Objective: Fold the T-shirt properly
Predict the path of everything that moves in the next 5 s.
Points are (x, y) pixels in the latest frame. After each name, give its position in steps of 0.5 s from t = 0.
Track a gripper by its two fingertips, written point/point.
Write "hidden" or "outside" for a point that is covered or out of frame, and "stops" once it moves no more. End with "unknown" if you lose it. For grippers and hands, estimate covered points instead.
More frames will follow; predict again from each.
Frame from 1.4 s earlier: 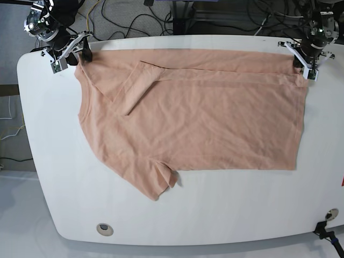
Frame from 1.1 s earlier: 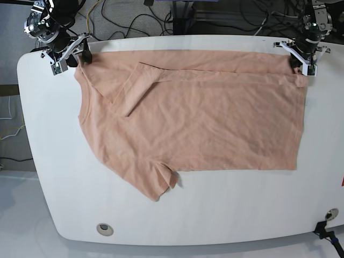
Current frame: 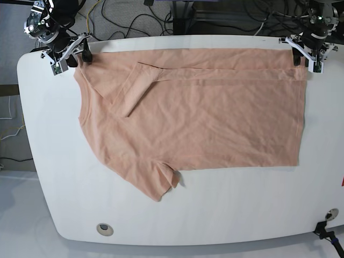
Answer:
robot's left gripper: (307, 67)/(298, 66) (315, 86)/(306, 85) (316, 94)/(307, 93) (314, 98)/(304, 97) (310, 111)/(301, 111) (315, 150)/(307, 152) (313, 150)/(305, 152) (316, 151)/(308, 153) (316, 151)/(307, 153) stops
robot's right gripper: (90, 59)/(77, 63) (90, 59)/(76, 64) (87, 63)/(73, 69) (81, 73)/(66, 80) (83, 104)/(67, 110) (89, 138)/(76, 141) (108, 142)/(95, 144) (102, 157)/(89, 160) (102, 162)/(91, 163) (109, 158)/(97, 159) (113, 157)/(101, 157)

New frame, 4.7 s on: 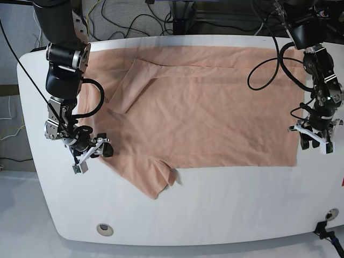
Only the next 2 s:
robot's right gripper: (111, 157)/(99, 157) (113, 157)/(101, 157) (104, 162)/(92, 164) (101, 156)/(89, 157) (110, 157)/(98, 159)

